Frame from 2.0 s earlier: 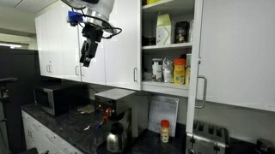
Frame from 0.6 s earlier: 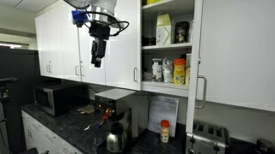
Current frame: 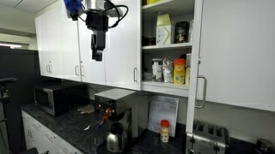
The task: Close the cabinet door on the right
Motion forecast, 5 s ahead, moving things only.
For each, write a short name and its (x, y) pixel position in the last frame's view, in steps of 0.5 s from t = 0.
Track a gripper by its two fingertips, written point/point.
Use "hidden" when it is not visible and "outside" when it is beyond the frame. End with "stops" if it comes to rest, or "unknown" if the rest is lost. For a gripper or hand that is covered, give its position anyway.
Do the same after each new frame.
gripper: (100, 61)/(95, 60) (98, 61)/(94, 60) (99, 61)/(94, 60) (99, 61)/(94, 60) (103, 59)/(95, 60) (112, 59)/(103, 59) (125, 57)/(112, 58) (140, 58)/(125, 60) (158, 59)/(140, 63) (174, 47)/(154, 53) (188, 31)/(165, 41)

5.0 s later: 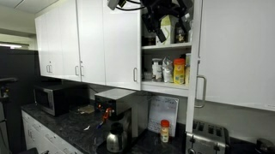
white cabinet door with metal handle: (196, 55) (196, 55) (196, 55) (195, 55) (193, 55) (188, 54) (181, 54) (176, 53) (172, 53) (170, 52) (167, 51)
gripper: (188, 31)/(165, 41) (196, 28)/(172, 39) (202, 32)/(177, 40) (201, 35)/(176, 41) (198, 36)/(174, 41) (190, 37)/(167, 42) (174, 36)/(154, 42) (162, 38)/(144, 44) (152, 40)/(135, 45) (144, 44)/(128, 47) (140, 47)/(124, 50)

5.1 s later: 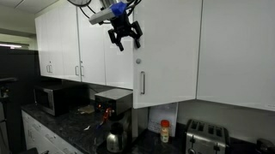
gripper: (139, 47)/(124, 51) (124, 46)/(108, 49) (119, 36)/(104, 43) (140, 39)/(125, 48) (169, 54)/(151, 61) (176, 56)/(160, 59) (173, 55)/(158, 55) (167, 55)/(153, 52) (163, 55)/(150, 51) (157, 55)/(145, 52) (151, 56)/(139, 52)

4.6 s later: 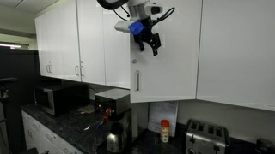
white cabinet door with metal handle: (165, 50) (165, 49) (166, 48) (166, 48) (167, 48) (168, 47) stops
gripper: (156, 55)/(144, 52) (149, 56)/(137, 53) (147, 54)/(134, 52) (147, 52)/(135, 52) (148, 57)/(136, 58) (154, 60)/(142, 62) (162, 62)/(150, 64) (164, 61)/(152, 63) (163, 60)/(152, 62) (164, 59)/(153, 60) (162, 60)/(151, 62)

